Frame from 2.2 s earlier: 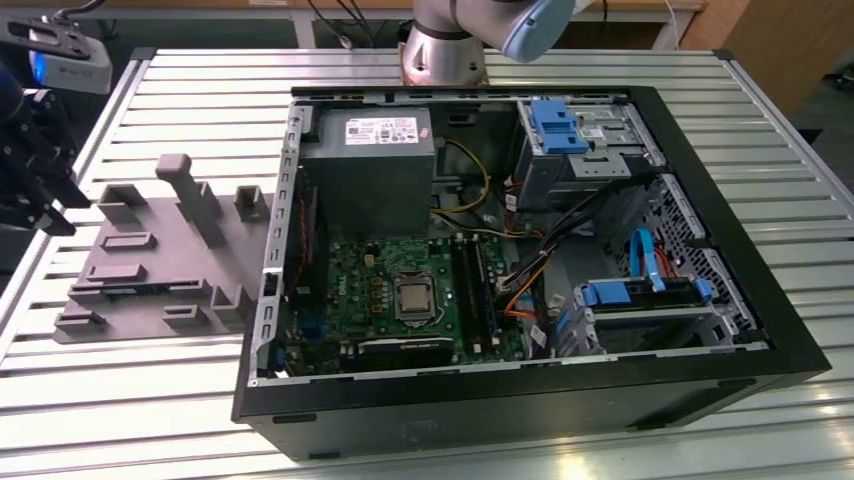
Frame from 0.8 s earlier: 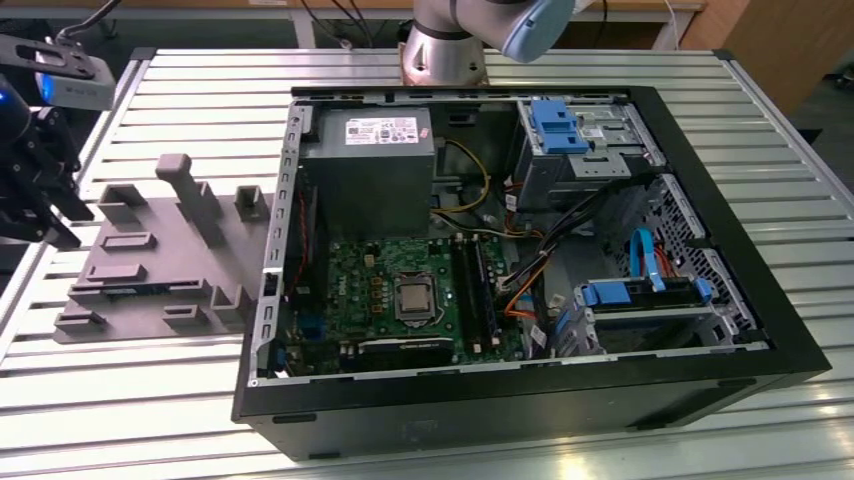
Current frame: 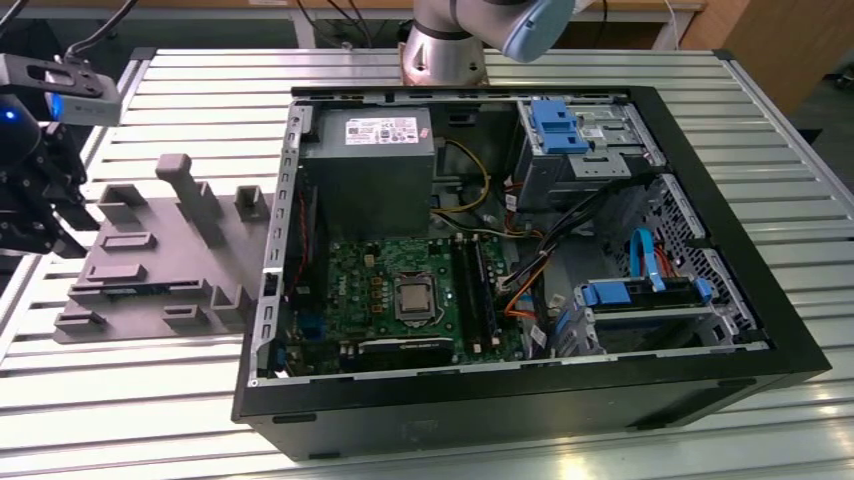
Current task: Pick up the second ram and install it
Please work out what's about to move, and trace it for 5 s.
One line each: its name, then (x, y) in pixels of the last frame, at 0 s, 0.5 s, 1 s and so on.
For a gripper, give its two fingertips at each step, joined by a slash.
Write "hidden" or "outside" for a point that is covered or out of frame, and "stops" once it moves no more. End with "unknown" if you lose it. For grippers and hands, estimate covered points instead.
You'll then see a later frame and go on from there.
black robot gripper: (99, 227)/(85, 255) (100, 236)/(86, 264) (102, 243)/(88, 271) (103, 245)/(90, 273) (106, 249)/(94, 277) (109, 253)/(97, 281) (114, 256)/(102, 283) (118, 258)/(106, 285) (120, 260)/(108, 285) (123, 262)/(111, 287) (125, 263)/(114, 288)

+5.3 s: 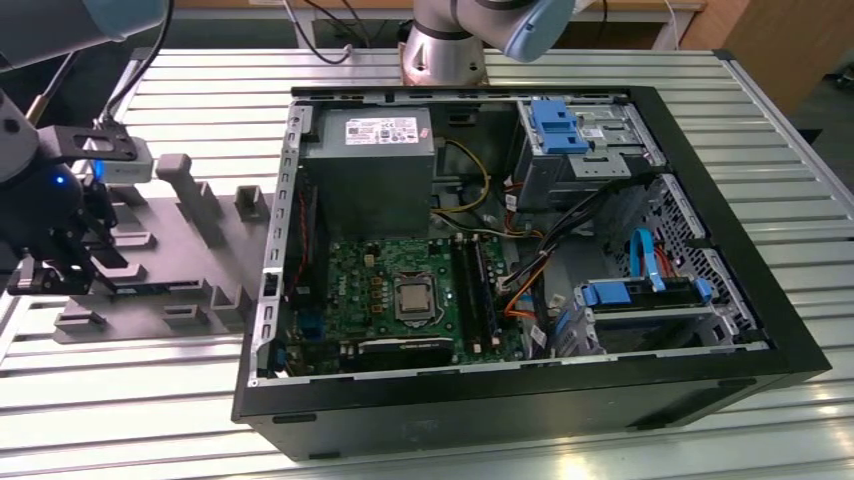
black robot gripper: (127, 264)/(116, 289) (129, 265)/(118, 291) (131, 267)/(121, 292) (133, 268)/(123, 293) (135, 269)/(125, 295) (137, 272)/(128, 295) (138, 274)/(130, 296) (140, 276)/(132, 297) (141, 279)/(134, 296) stops

